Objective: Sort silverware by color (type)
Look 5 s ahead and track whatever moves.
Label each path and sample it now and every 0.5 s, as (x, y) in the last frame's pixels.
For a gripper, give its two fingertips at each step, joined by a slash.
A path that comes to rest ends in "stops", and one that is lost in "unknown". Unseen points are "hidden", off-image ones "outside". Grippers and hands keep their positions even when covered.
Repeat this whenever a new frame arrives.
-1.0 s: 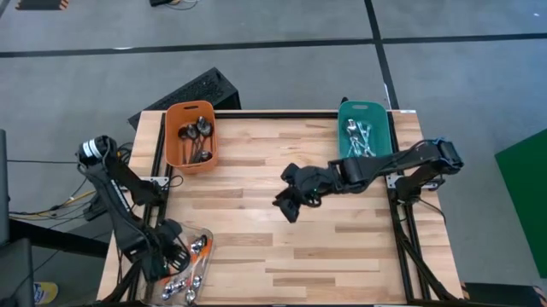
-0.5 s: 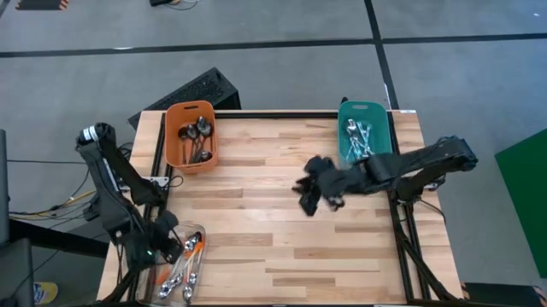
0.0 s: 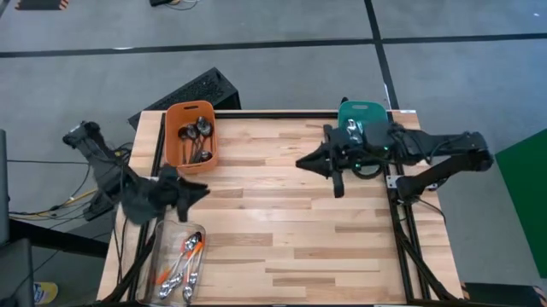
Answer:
robot's left gripper: (208, 189)/(210, 193) (232, 154)/(234, 159) (228, 151)/(228, 156) (225, 169)/(224, 174) (214, 165)/(214, 169) (209, 176)/(209, 176) (211, 176)/(211, 176) (213, 182)/(213, 182) (215, 175)/(215, 175) stops
robot's right gripper: (297, 163)/(297, 159) (305, 150)/(305, 149) (348, 145)/(348, 145) (350, 164)/(350, 164) (352, 168)/(352, 168) (352, 168)/(352, 168) (346, 171)/(346, 171) (343, 178)/(343, 177) stops

